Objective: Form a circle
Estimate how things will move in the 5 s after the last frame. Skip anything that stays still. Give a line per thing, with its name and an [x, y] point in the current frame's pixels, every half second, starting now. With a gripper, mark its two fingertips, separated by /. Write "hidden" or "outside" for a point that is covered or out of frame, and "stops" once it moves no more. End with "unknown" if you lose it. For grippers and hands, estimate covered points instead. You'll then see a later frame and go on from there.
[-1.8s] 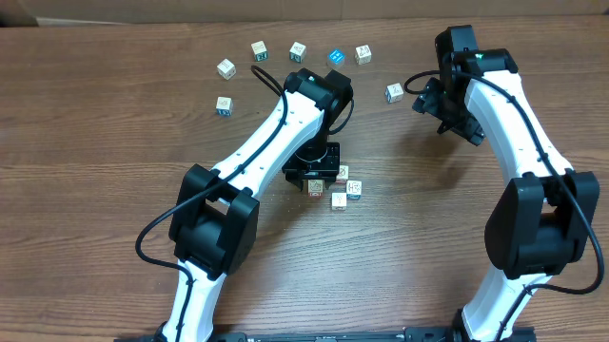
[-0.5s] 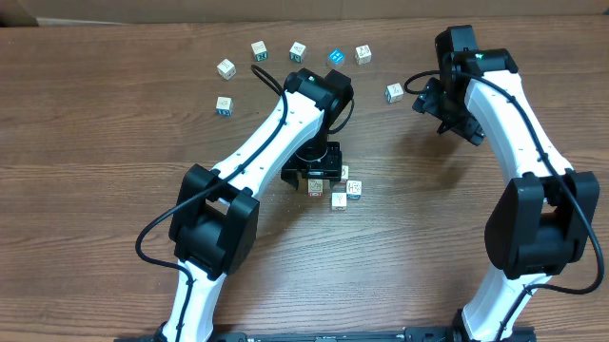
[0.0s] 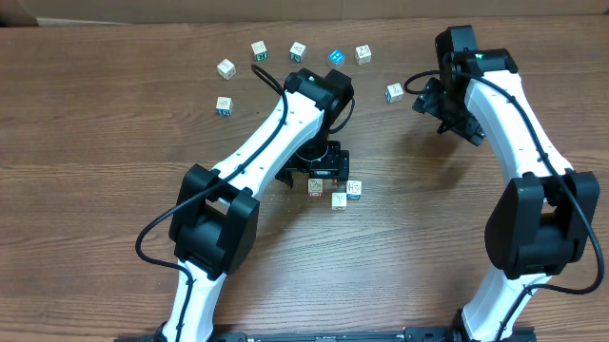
robot's left gripper: [293, 186]/[336, 186] [293, 186]/[337, 186] [295, 185]/[335, 186] [289, 187]/[320, 190] [262, 192]/[295, 197] [266, 187]/[299, 191] [270, 185]/[307, 187] [276, 187]/[317, 188] [293, 191]/[328, 193] [295, 185]/[321, 185] [297, 184]/[322, 185]

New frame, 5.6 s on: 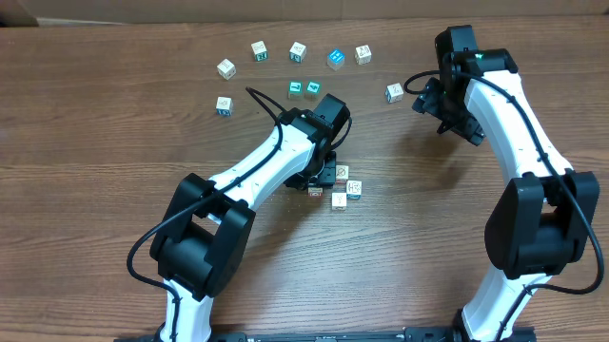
robot's left gripper: [303, 183]/[322, 183] [306, 186]/[322, 186] [306, 189]/[320, 189] [311, 187]/[324, 187] [313, 187]/[327, 188] [313, 188]/[327, 188] [309, 188]/[332, 189] [305, 186]/[336, 187] [305, 179]/[326, 179] [305, 176]/[311, 176] [305, 180]/[311, 180]

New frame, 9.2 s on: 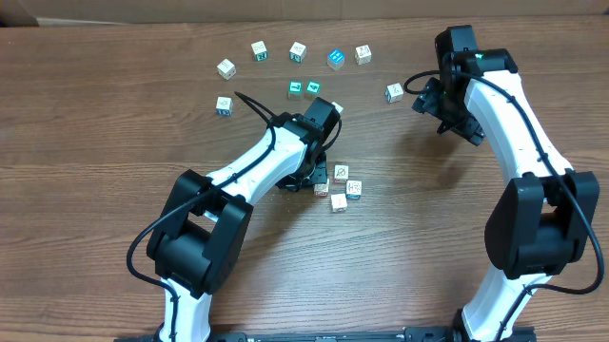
robot's left gripper: [303, 183]/[303, 183] [306, 183]/[306, 183] [312, 186]/[312, 186] [313, 184]/[313, 184] [314, 185]/[314, 185] [307, 179]/[307, 179] [311, 201]/[311, 201] [325, 207]/[325, 207] [327, 204]/[327, 204] [322, 205]/[323, 205] [320, 180]/[320, 180]

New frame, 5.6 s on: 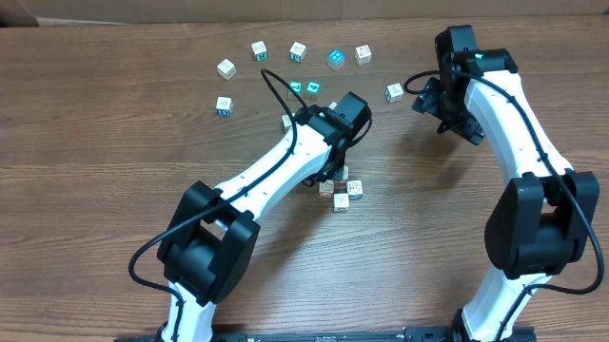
robot's left gripper: [310, 171]/[310, 171] [301, 168]/[301, 168] [302, 172]/[302, 172] [303, 178]/[303, 178] [308, 184]/[308, 184] [313, 186]/[313, 186] [315, 187]/[315, 187] [316, 188]/[316, 188] [313, 186]/[313, 186] [292, 171]/[292, 171] [247, 173]/[255, 171]

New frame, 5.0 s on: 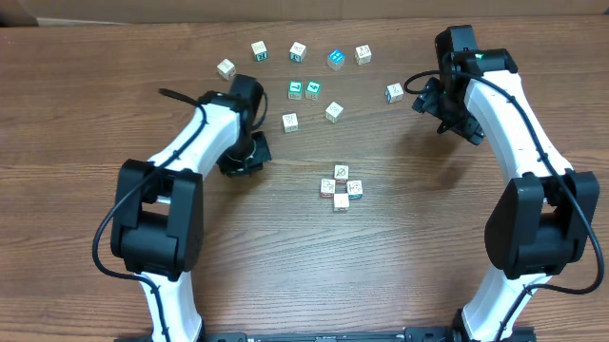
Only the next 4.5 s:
robot's left gripper: [247, 173]/[255, 171] [227, 181]/[267, 167] [227, 181]/[267, 167] [227, 181]/[267, 167] [222, 165]/[263, 150] [218, 155]/[261, 138] [226, 148]/[270, 136] [224, 163]/[267, 152] [221, 154]/[266, 146] [219, 153]/[265, 148]

